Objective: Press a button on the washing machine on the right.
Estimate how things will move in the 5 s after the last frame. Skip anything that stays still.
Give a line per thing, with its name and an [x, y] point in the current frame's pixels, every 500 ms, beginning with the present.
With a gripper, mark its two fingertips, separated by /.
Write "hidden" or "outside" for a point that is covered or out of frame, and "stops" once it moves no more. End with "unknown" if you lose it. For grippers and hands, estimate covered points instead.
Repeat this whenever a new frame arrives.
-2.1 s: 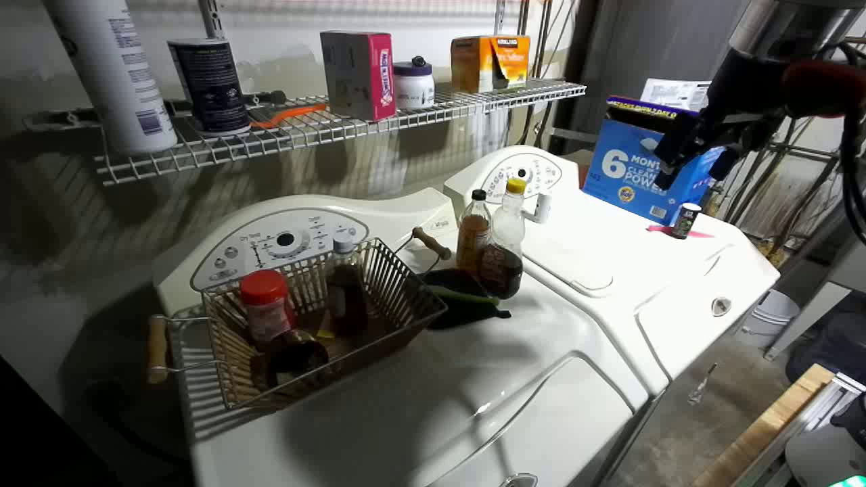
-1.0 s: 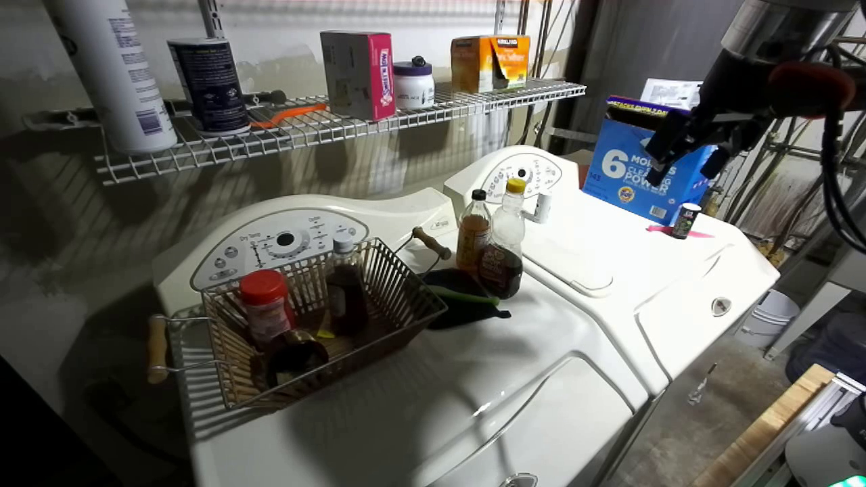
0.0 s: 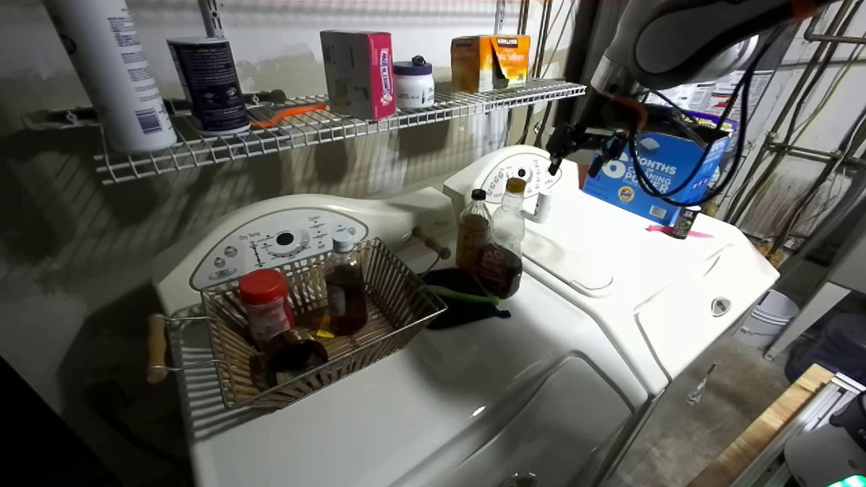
gripper: [592, 175]/[555, 173] [553, 169]/[520, 167] [554, 168]/[521, 165] [526, 180]/[505, 179] [506, 193]/[500, 193] [502, 186]/[502, 186] [499, 188]/[499, 188] stops

